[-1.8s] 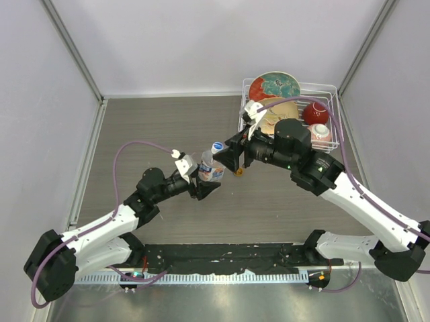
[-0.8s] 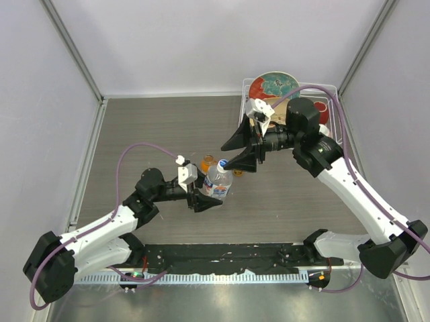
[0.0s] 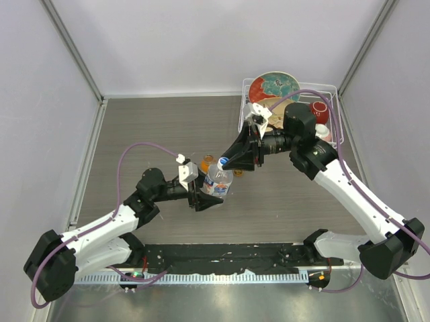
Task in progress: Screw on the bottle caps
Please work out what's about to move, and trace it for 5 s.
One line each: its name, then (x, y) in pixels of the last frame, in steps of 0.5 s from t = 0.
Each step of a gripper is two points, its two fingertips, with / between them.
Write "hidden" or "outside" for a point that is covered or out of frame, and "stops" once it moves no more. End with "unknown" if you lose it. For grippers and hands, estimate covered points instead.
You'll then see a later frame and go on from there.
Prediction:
clear water bottle: (218, 179) (213, 174) (208, 165) (205, 164) (206, 162) (210, 168) (214, 174) (217, 178) (217, 177) (217, 174) (210, 168)
blue and white cap: (224, 162) (214, 156) (210, 148) hidden (208, 145) (212, 151) (217, 156) (220, 160) (220, 159) (218, 156) hidden
robot's left gripper: (220, 184)/(223, 199) (216, 178)/(222, 192) (207, 170)/(216, 182) (204, 170)/(214, 181) (207, 168)/(216, 181) (218, 185)/(219, 201) (221, 183)/(222, 199) (222, 180)/(223, 196) (222, 180)/(223, 196) (221, 181)/(223, 196) (214, 174)/(220, 186)
robot's right gripper: (222, 166)/(221, 159) (213, 161)/(214, 153) (210, 147)/(216, 143) (208, 144)/(216, 142) (219, 122)/(240, 116) (222, 160)/(223, 141) (218, 170)/(213, 153) (217, 169)/(213, 155) (217, 170)/(212, 155) (214, 163)/(212, 155) (204, 149)/(208, 143)

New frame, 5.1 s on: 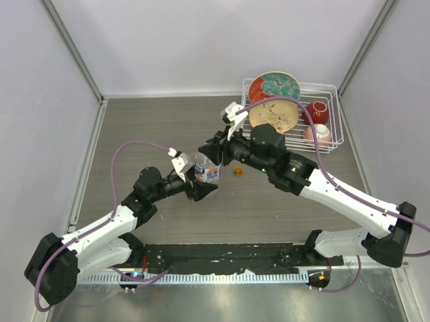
clear water bottle: (207, 166) (200, 166) (202, 166) (203, 166) (205, 172) (205, 172) (203, 169) (186, 169) (166, 169) (152, 170) (149, 172)
robot's left gripper: (210, 173)/(217, 185) (200, 172)/(209, 183) (198, 169)/(207, 180) (203, 172)/(210, 185) (207, 178)/(212, 192) (207, 178)/(212, 191) (204, 175)/(210, 188) (170, 160)/(188, 178) (115, 154)/(144, 156) (83, 149)/(117, 143) (86, 149)/(118, 142)
robot's right gripper: (200, 148)/(206, 143) (198, 143)/(207, 141) (193, 138)/(215, 134) (207, 136)/(227, 123) (202, 164)/(213, 145) (203, 161)/(207, 152) (203, 156)/(207, 149) (195, 152)/(200, 146) (161, 147)/(166, 141) (137, 156)/(142, 150) (133, 160)/(138, 154)

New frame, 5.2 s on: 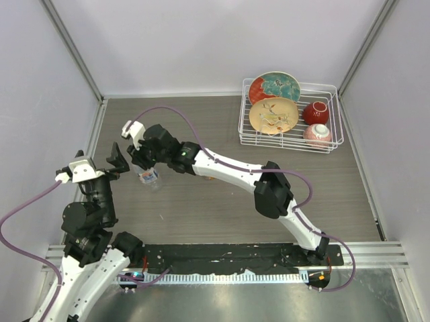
robot's left gripper: (84, 149)/(116, 141) (84, 149)/(116, 141) (84, 149)/(117, 141) (89, 143)/(123, 139) (141, 134)/(168, 148) (221, 126)/(228, 135) (221, 154)/(231, 170) (238, 156)/(244, 166) (230, 159)/(236, 166) (233, 164)/(239, 171) (235, 167)/(238, 172)
robot's right gripper: (134, 162)/(138, 156) (137, 166)/(142, 158) (138, 171)/(149, 154) (138, 163)/(152, 141) (230, 125)/(236, 122) (289, 127)/(296, 128) (302, 136)/(318, 141) (306, 138)/(314, 141) (304, 137)/(312, 140) (301, 139)/(308, 142) (300, 139)/(306, 141)

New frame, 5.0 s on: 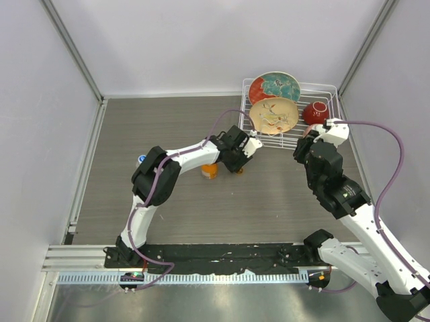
orange cap: (239, 170) (237, 172) (225, 148) (229, 140) (237, 145) (236, 147) (234, 151) (233, 152) stops
robot's left gripper: (236, 168)/(238, 171) (239, 170)/(239, 170) (222, 141)/(222, 141) (228, 148)/(228, 148) (234, 143)/(235, 144) (232, 144)/(232, 145) (231, 151)/(231, 151) (230, 150)/(230, 150) stops
robot's right gripper: (300, 139)/(306, 141) (296, 139)/(302, 141) (273, 134)/(282, 138) (242, 129)/(246, 141) (240, 131)/(233, 142) (241, 134)/(232, 142) (235, 138)/(226, 145) (234, 144)/(225, 150) (234, 146)/(227, 150) (233, 150)/(228, 151) (229, 151)/(226, 151)

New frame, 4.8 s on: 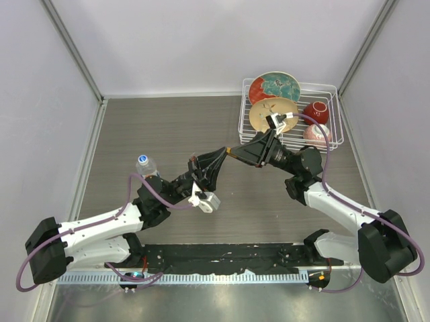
orange juice bottle: hidden hidden (209, 167) (209, 167) (209, 167) (209, 167) (209, 169) (210, 180) (211, 191) (212, 200) (214, 205)
orange cap: (231, 152) (229, 153) (234, 142) (252, 134) (263, 134) (263, 134) stops
robot's left gripper: (227, 150)/(227, 150) (225, 151)/(226, 152) (212, 140)/(220, 150) (200, 144)/(219, 160) (201, 152)/(219, 162) (203, 154)/(220, 163) (204, 157)/(217, 164) (209, 159)/(217, 164) (219, 173)/(222, 182) (225, 194)/(227, 203) (224, 200)/(229, 213)
robot's right gripper: (230, 150)/(226, 151) (228, 152)/(226, 152) (230, 147)/(232, 145) (250, 133)/(258, 131) (260, 135)/(268, 132) (260, 135)/(269, 133) (260, 137)/(269, 135) (262, 139)/(270, 136) stops

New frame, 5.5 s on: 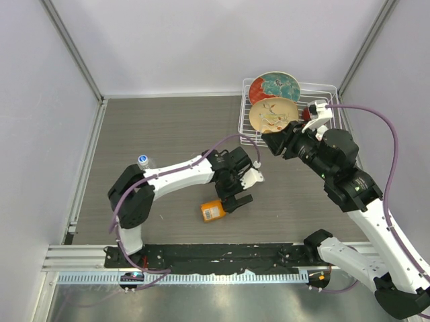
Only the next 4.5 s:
orange juice bottle: (217, 209) (215, 207) (215, 204) (214, 203) (214, 203) (213, 197) (213, 195) (214, 196) hidden (206, 180)
robot's left gripper: (224, 192)/(231, 213) (208, 197)/(216, 219) (206, 197)/(214, 219) (204, 197)/(210, 218) (204, 195)/(210, 217) (199, 188)/(209, 209) (200, 189)/(209, 209) (202, 193)/(209, 208) (196, 174)/(204, 189) (198, 171)/(207, 189)
robot's right gripper: (264, 135)/(274, 133) (265, 135)/(275, 134) (266, 134)/(275, 133) (266, 134)/(275, 133) (263, 135)/(272, 133) (262, 136)/(271, 134) (262, 136)/(272, 134) (263, 136)/(272, 134) (263, 135)/(273, 133) (258, 131)/(266, 128)

